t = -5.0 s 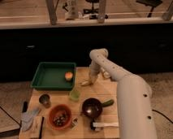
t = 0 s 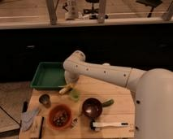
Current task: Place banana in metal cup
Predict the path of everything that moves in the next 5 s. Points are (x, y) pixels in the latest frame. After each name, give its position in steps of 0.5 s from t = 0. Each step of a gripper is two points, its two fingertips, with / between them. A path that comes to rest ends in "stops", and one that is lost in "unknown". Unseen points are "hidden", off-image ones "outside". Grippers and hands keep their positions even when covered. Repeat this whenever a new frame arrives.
yellow banana: (67, 89) (65, 90) (64, 90) (62, 91) (61, 91) (59, 92) (58, 92) (56, 93) (55, 93) (53, 94) (52, 94)
robot's right gripper: (70, 86)/(69, 85) (69, 86)/(68, 86) (67, 87)/(67, 86) (65, 87)/(64, 86) (63, 87)/(63, 86) (61, 88)/(61, 87) (60, 88)/(59, 88) (58, 90)/(57, 89) (57, 91)/(56, 90) stops

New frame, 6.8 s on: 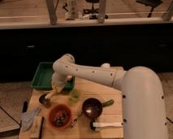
yellow banana: (52, 94) (46, 96) (43, 99) (42, 99) (41, 100) (41, 100) (41, 99) (42, 98) (44, 97) stops
robot's right gripper: (56, 91)/(55, 90) (51, 93)/(50, 92) (47, 94)/(46, 94) (45, 96)/(44, 95) (45, 96)/(43, 95) (46, 96)/(42, 94) (52, 98)/(38, 91) (54, 98)/(37, 89) (54, 99)/(37, 90) (54, 99)/(37, 90) (55, 97)/(38, 89)

